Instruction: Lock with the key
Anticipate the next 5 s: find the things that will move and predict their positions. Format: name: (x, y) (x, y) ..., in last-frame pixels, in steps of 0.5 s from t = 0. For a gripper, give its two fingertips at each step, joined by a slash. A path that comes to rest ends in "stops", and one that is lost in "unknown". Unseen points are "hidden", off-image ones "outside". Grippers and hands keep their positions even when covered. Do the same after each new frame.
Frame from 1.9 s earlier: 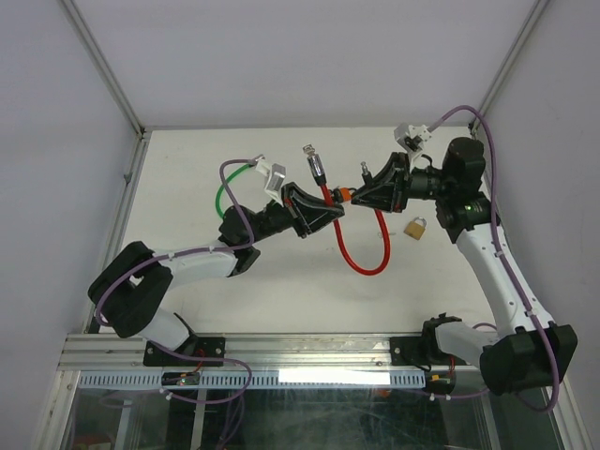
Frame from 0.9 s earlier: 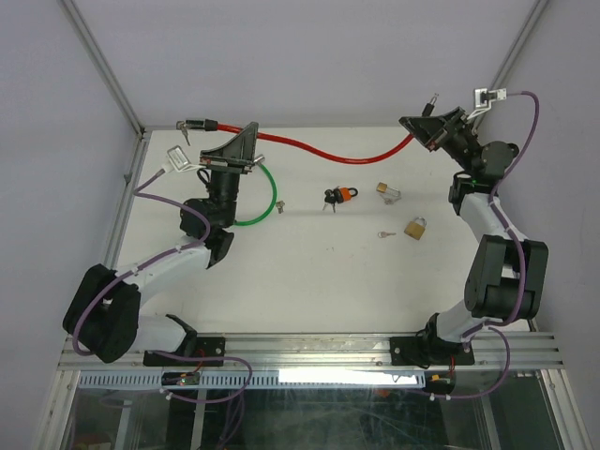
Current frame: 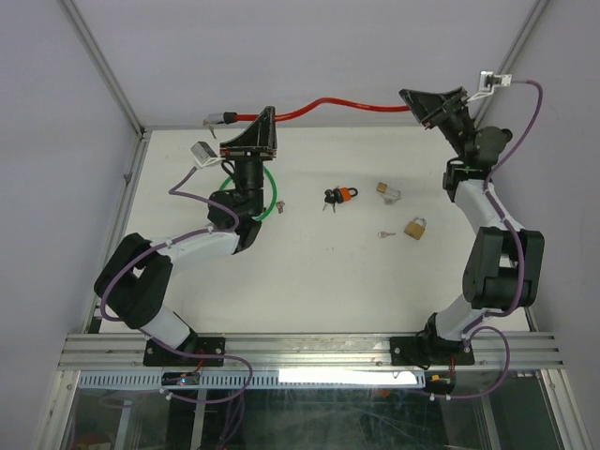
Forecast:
red cable lock: (311, 111) (337, 123) (355, 141) (366, 152) (367, 154) (366, 162) (360, 167) (357, 169) (361, 169) (366, 161) (356, 164)
small silver key: (209, 126) (250, 137) (270, 146) (295, 150) (288, 147) (282, 152) (270, 156) (261, 159) (259, 160) (260, 160) (315, 112)
robot's left gripper: (272, 108)/(271, 108) (312, 129)/(311, 129) (329, 154)/(328, 153) (350, 170)/(349, 169) (344, 166)/(343, 165) (339, 181)/(338, 181) (326, 182)/(326, 182) (317, 184)/(317, 183) (314, 185)/(315, 185) (315, 186)/(316, 185) (342, 171)/(343, 173)
robot's right gripper: (402, 89)/(404, 90) (413, 76)/(418, 79) (416, 63)/(421, 65) (368, 110)/(373, 111) (378, 119)/(381, 117) (391, 123)/(393, 122) (389, 138)/(389, 140) (388, 142)/(389, 144) (397, 133)/(399, 135) (401, 131)/(401, 132) (376, 174)/(377, 172)

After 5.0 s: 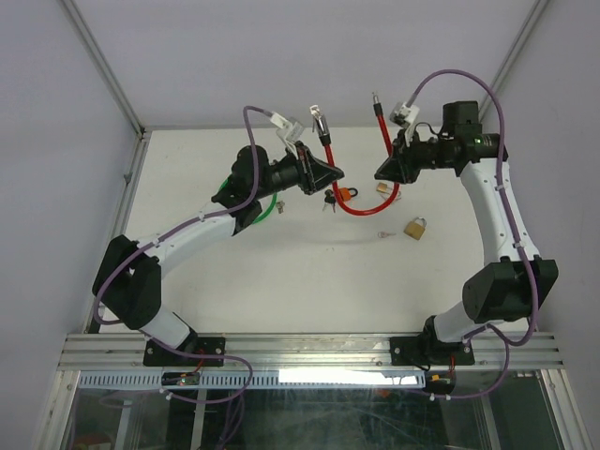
red cable lock: (356, 164) (361, 196) (355, 216) (351, 231) (348, 236) (348, 240) (349, 241) (349, 243) (349, 244) stops
small silver key: (315, 112) (339, 142) (334, 160) (331, 172) (328, 179) (329, 187) (331, 191) (331, 193) (331, 195) stops
robot's left gripper: (342, 172)/(344, 173) (331, 203)/(333, 205) (327, 217)/(328, 220) (325, 232)/(324, 235) (323, 241)/(321, 244) (327, 252)/(325, 255) (326, 254)/(323, 257) (325, 254)/(323, 257) (321, 254)/(319, 257) stops
robot's right gripper: (376, 175)/(377, 173) (380, 224)/(380, 221) (379, 250)/(379, 247) (374, 264)/(374, 260) (371, 266)/(370, 262) (368, 267)/(368, 263) (371, 263)/(371, 259) (374, 266)/(373, 263) (374, 267)/(374, 263) (376, 271)/(375, 267) (377, 278)/(377, 274)

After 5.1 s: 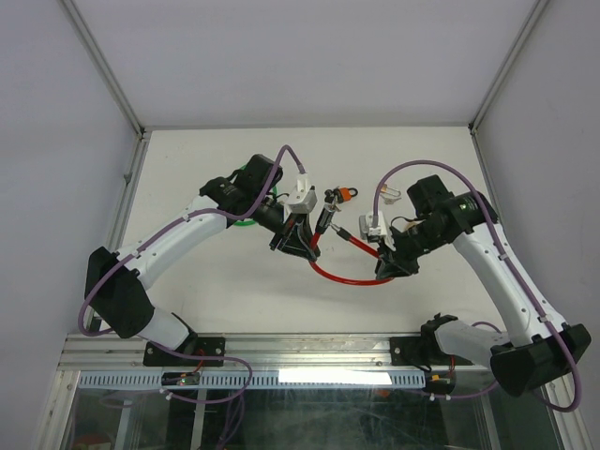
small silver key: (332, 200) (332, 202) (332, 203) (332, 203) (332, 203) (332, 202) (333, 204) (332, 210) (334, 215) (337, 220) (338, 221)

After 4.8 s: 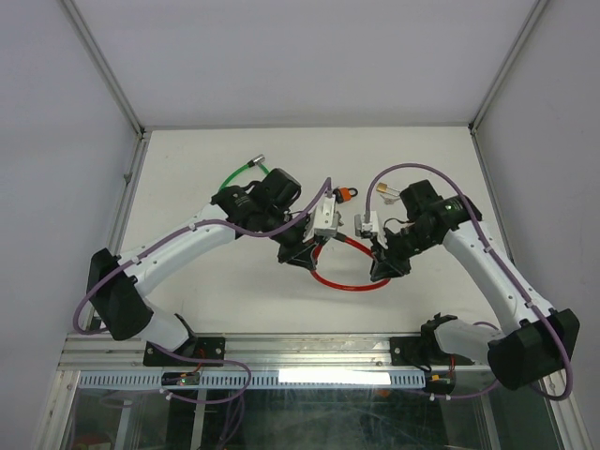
small silver key: (338, 221) hidden hidden hidden hidden hidden hidden hidden hidden (362, 223) (362, 224)
robot's left gripper: (317, 266)/(316, 270) (314, 260)/(314, 264) (322, 255)/(322, 258) (323, 260)/(323, 263) stops
robot's right gripper: (371, 279)/(370, 276) (356, 265)/(356, 262) (356, 257)/(356, 254) (362, 266)/(362, 251) (379, 250)/(380, 234) (380, 222)/(380, 213) (370, 215)/(372, 209) (365, 213)/(368, 208) (361, 215)/(364, 211) (360, 218)/(362, 215) (361, 218)/(362, 216)

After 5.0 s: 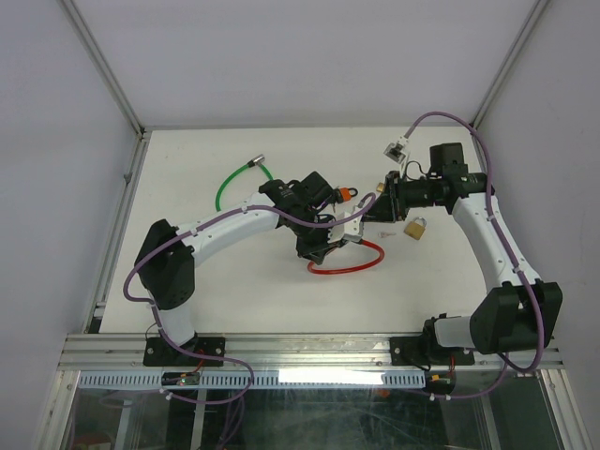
robot's right gripper: (361, 218)/(362, 216) (362, 222)/(363, 220) (362, 223)/(362, 222) (364, 223)/(364, 223) (367, 229)/(367, 229) (372, 227)/(371, 220) (376, 226)/(375, 209) (369, 218)/(367, 199) (364, 220)/(362, 209) (361, 220)/(360, 219) (370, 228)/(370, 228)

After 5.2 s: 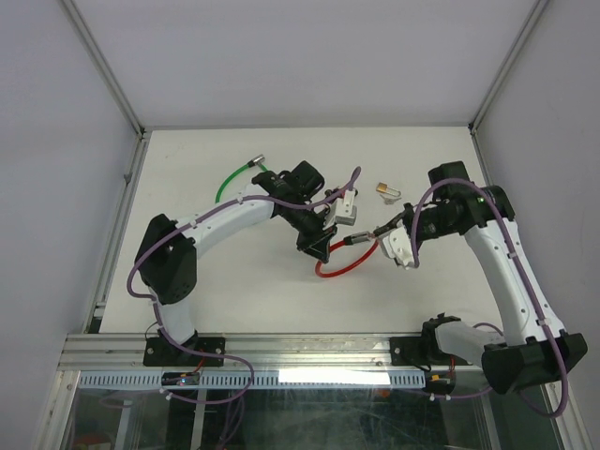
red cable lock: (347, 255) (347, 252) (346, 250) (345, 248) (345, 248) (346, 248) (342, 246) (338, 244) (333, 241) (332, 244) (331, 248)
small silver key: (374, 233) (375, 227) (374, 225) (372, 223) (373, 223) (373, 223) (372, 222) (371, 220) (370, 218) stops
robot's left gripper: (328, 258)/(328, 261) (334, 252)/(333, 258) (330, 230)/(331, 249) (317, 217)/(334, 247) (324, 221)/(339, 242) (332, 226)/(341, 240) (340, 233)/(342, 235) (334, 219)/(335, 223) (333, 222)/(334, 225) (331, 250)/(331, 253) (329, 246)/(329, 248)
robot's right gripper: (375, 233)/(375, 233) (376, 225)/(376, 225) (375, 223)/(375, 223) (374, 222)/(374, 222) (374, 222)/(374, 222) (373, 222)/(373, 222) (373, 222)/(373, 222) (371, 212)/(371, 212) (372, 210)/(372, 210) (366, 236)/(366, 236) (366, 231)/(366, 231)

